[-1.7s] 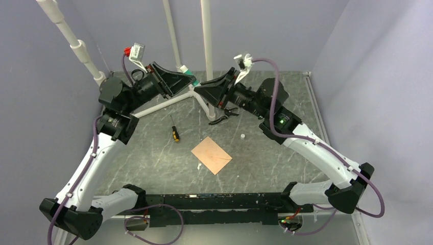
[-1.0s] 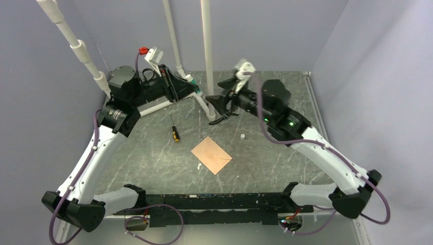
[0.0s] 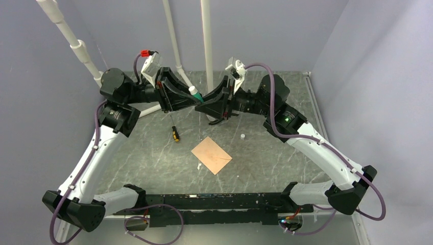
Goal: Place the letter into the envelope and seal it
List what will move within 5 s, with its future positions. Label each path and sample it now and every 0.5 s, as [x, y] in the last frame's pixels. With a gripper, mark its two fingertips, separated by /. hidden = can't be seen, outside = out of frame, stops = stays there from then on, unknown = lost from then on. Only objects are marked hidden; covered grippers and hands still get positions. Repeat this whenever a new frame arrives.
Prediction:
green and white glue stick: [198, 97] [197, 91] [196, 85] [195, 87] [193, 88] [195, 90] [195, 95] [195, 100] [196, 105] [196, 106] [200, 109]
small white glue cap: [243, 136] [243, 136] [243, 136] [243, 136] [243, 136] [243, 136] [243, 136] [243, 136] [243, 136] [241, 135] [218, 110]
robot's left gripper: [201, 96]/[201, 101] [198, 88]/[199, 95] [198, 84]/[199, 92] [198, 82]/[198, 89] [201, 85]/[201, 91] [202, 90]/[202, 92] [194, 96]/[196, 98] [197, 106]/[199, 108] [198, 107]/[200, 109] [200, 107]/[201, 110] [203, 112]/[204, 114]
robot's right gripper: [195, 106]/[197, 101] [191, 100]/[192, 98] [190, 96]/[191, 94] [189, 100]/[189, 97] [188, 100]/[188, 97] [189, 106]/[192, 96] [221, 110]/[234, 109] [241, 133]/[251, 134] [240, 136]/[247, 136] [242, 134]/[244, 135] [218, 110]/[220, 109]

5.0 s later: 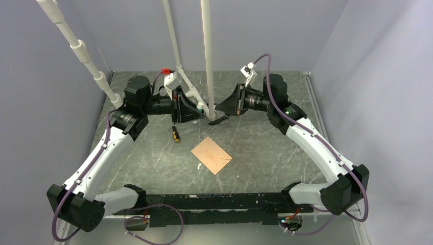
green and white glue stick: [200, 110] [201, 109] [199, 113] [196, 116] [194, 120] [194, 120] hidden [201, 121] [201, 122] stops
small white glue cap: [216, 108] [208, 98] [205, 105] [201, 111] [198, 118] [196, 118] hidden [204, 119] [203, 119] [201, 124] [204, 129]
robot's left gripper: [204, 112]/[204, 115] [204, 111]/[205, 114] [205, 111]/[205, 113] [201, 113]/[201, 116] [197, 122]/[197, 125] [196, 121]/[197, 124] [196, 126]/[197, 129] [195, 125]/[196, 128] [199, 125]/[201, 129] [200, 130]/[203, 130] [202, 124]/[205, 122]
robot's right gripper: [216, 107]/[217, 107] [209, 97]/[209, 97] [205, 101]/[205, 100] [201, 104]/[201, 103] [198, 116]/[200, 116] [196, 118]/[198, 118] [196, 124]/[198, 125] [196, 123]/[199, 124] [222, 98]/[233, 104] [236, 109]/[247, 114] [240, 112]/[252, 116]

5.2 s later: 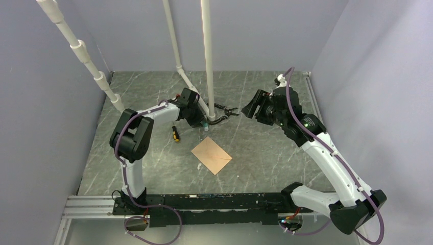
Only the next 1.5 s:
robot's left gripper: [202, 125]/[207, 122] [188, 117]/[201, 112] [138, 125]/[160, 118] [101, 142]/[125, 133]
robot's right gripper: [244, 109]/[256, 114] [248, 107]/[262, 112] [261, 95]/[282, 104] [277, 106]/[299, 116]

